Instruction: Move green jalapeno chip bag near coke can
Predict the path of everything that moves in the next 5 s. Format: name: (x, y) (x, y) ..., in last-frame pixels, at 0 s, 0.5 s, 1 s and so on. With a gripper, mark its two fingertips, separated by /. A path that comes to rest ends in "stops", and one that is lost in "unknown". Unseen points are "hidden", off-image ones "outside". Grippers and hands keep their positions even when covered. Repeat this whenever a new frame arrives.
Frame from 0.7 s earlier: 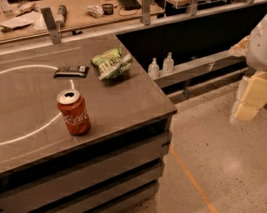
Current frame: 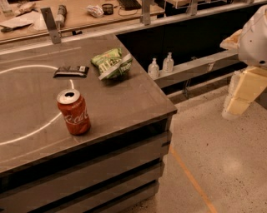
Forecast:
green jalapeno chip bag: (112, 64) (112, 64) (112, 64) (112, 64) (112, 64) (112, 64) (112, 64) (111, 65) (110, 64) (113, 65) (111, 70)
robot gripper with yellow fingers: (228, 116)/(222, 45) (198, 87)/(193, 22) (168, 57)/(164, 0) (132, 68)/(126, 10) (129, 74)/(125, 19) (124, 82)/(120, 35) (117, 86)/(115, 47) (113, 81)/(111, 58) (113, 77)/(112, 59) (119, 74)/(117, 58) (120, 76)/(117, 61)

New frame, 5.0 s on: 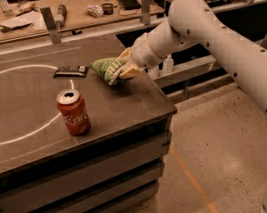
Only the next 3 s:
green jalapeno chip bag: (111, 70) (104, 78) (103, 84) (103, 88) (104, 93) (106, 96) (106, 96)
robot gripper with yellow fingers: (120, 76)/(117, 61) (116, 84)/(112, 67) (115, 91)/(108, 72) (115, 97)/(106, 76) (114, 104)/(103, 79) (125, 117)/(109, 67) (143, 123)/(127, 63)

